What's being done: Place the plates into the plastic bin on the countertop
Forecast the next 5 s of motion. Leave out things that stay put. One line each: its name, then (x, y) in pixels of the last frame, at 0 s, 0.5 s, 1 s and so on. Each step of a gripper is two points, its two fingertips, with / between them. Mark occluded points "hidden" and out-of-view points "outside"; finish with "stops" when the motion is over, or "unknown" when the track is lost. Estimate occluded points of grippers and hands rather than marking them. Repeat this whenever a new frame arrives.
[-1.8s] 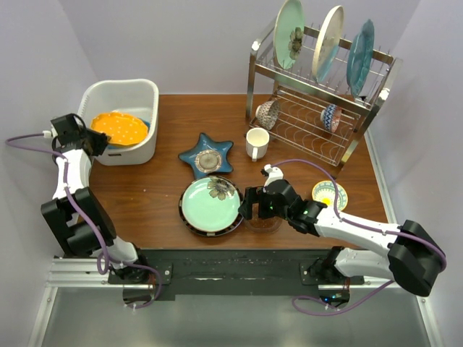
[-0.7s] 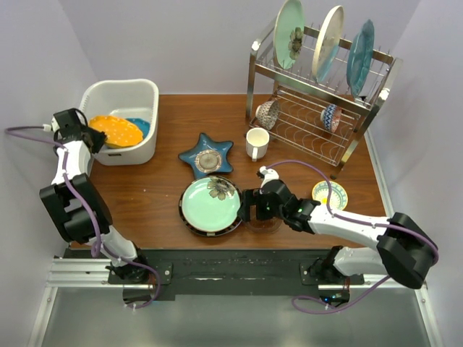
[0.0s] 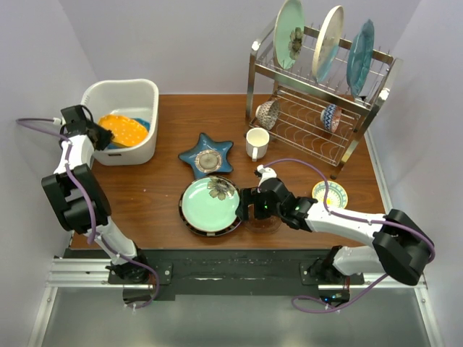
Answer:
robot's left gripper: (110, 140)/(112, 136) (109, 136)/(112, 131) (106, 137)/(114, 127) (113, 140)/(121, 131) (109, 127)/(120, 118) (121, 136)/(135, 127) (138, 148)/(153, 143) (160, 178)/(172, 174) (177, 187)/(188, 185) (181, 191)/(193, 189) (182, 193)/(194, 191)
robot's right gripper: (236, 212)/(258, 207) (236, 212)/(258, 207) (237, 212)/(258, 207) (237, 212)/(259, 207) (237, 209)/(259, 204) (237, 207)/(258, 203) (235, 207)/(254, 203) (233, 208)/(248, 205) (230, 207)/(244, 205) stops

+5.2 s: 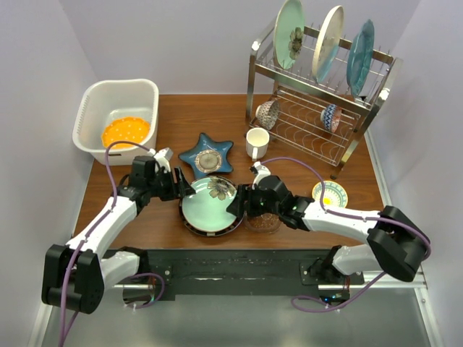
mint green flower plate: (211, 205) (212, 204) (213, 203) (215, 203) (219, 204) (221, 204) (223, 205) stops
robot's left gripper: (183, 194)/(195, 192) (185, 194)/(197, 192) (187, 191)/(197, 190) (190, 194)/(200, 192) (193, 199)/(203, 197) (196, 201)/(206, 199) (202, 203)/(210, 201) (206, 207)/(211, 205) stops
robot's right gripper: (228, 209)/(241, 207) (227, 208)/(240, 207) (235, 209)/(238, 208) (241, 207)/(243, 207) (246, 203)/(247, 203) (249, 201)/(250, 201) (250, 200)/(251, 200) (250, 200)/(251, 200) (251, 202)/(253, 202) (250, 203)/(253, 203) (244, 204)/(254, 203)

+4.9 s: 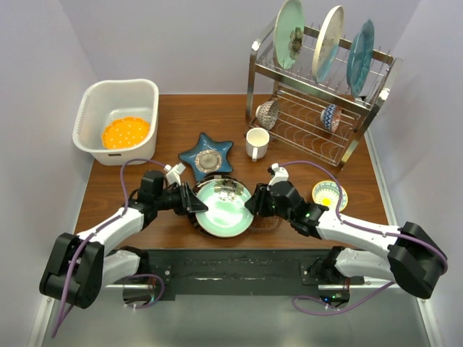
mint green flower plate: (224, 207) (224, 206) (223, 204) (219, 199) (212, 192) (208, 183) (205, 172) (194, 157) (183, 144) (173, 131) (156, 126)
robot's left gripper: (206, 209)/(208, 208) (206, 205)/(208, 204) (205, 202)/(207, 201) (203, 199)/(205, 198) (195, 192)/(196, 192) (189, 182)/(190, 182) (185, 170)/(187, 170) (172, 157)/(174, 156) (163, 146)/(165, 145) (154, 135)/(156, 134) (140, 132)/(141, 130)
robot's right gripper: (245, 204)/(253, 203) (241, 204)/(254, 203) (238, 204)/(257, 202) (239, 203)/(259, 201) (239, 203)/(259, 201) (238, 204)/(258, 202) (238, 205)/(258, 203) (238, 207)/(258, 205) stops

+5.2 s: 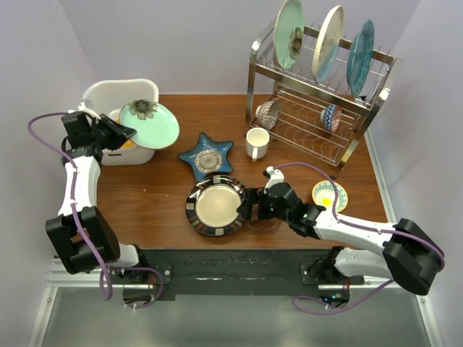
mint green flower plate: (149, 124) (133, 124) (119, 124) (116, 128) (119, 130) (119, 131) (119, 133) (120, 133) (122, 132) (124, 132) (126, 132)
robot's left gripper: (133, 132)/(134, 130) (115, 133)/(116, 131) (105, 135)/(106, 133) (102, 138)/(103, 136) (106, 140)/(107, 138) (106, 139)/(107, 137) (105, 140)/(107, 137) (104, 140)/(109, 132) (109, 138)/(115, 131) (108, 142)/(116, 136) (106, 137)/(115, 132)

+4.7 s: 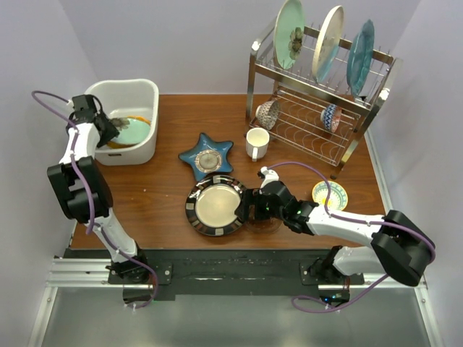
cream plate with dark striped rim: (217, 206) (217, 206) (217, 206) (217, 206) (217, 206) (218, 207) (220, 209) (223, 210) (225, 210) stops
robot's left gripper: (107, 141)/(116, 135) (104, 133)/(114, 128) (110, 135)/(123, 130) (126, 148)/(145, 142) (157, 166)/(176, 163) (177, 186)/(193, 185) (175, 199)/(191, 196) (177, 200)/(192, 197) (190, 202)/(204, 200) (195, 206)/(207, 205) (201, 205)/(212, 203)
robot's right gripper: (236, 212)/(256, 208) (235, 210)/(256, 207) (235, 210)/(255, 207) (234, 210)/(254, 207) (234, 210)/(253, 207) (242, 209)/(247, 208) (245, 207)/(245, 207) (249, 204)/(249, 204) (261, 200)/(261, 200) stops

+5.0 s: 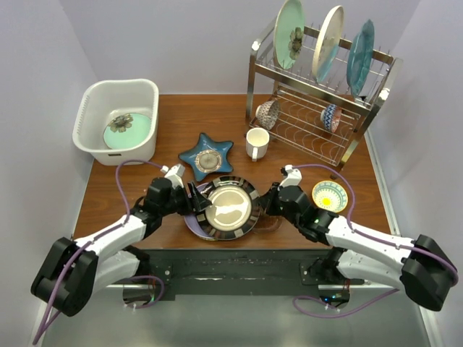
cream plate with dark striped rim: (228, 208) (226, 210) (229, 213) (228, 215) (228, 216) (228, 216) (228, 209) (226, 197) (220, 184) (212, 165) (195, 146)
lavender plate: (213, 212) (209, 213) (208, 214) (206, 212) (205, 210) stops
robot's left gripper: (200, 205)/(211, 203) (205, 210)/(213, 208) (210, 209)/(210, 209) (210, 210)/(210, 210) (209, 212)/(209, 212) (209, 212)/(209, 212) (210, 205)/(210, 205) (213, 194)/(213, 194) (202, 181)/(202, 181) (194, 160)/(194, 160) (176, 145)/(177, 145)
robot's right gripper: (259, 199)/(260, 199) (256, 201)/(257, 201) (259, 206)/(260, 206) (256, 207)/(261, 207) (248, 206)/(266, 205) (247, 205)/(267, 204) (247, 204)/(267, 203) (247, 201)/(267, 199) (246, 202)/(265, 200) (245, 205)/(264, 202) (244, 208)/(263, 205)

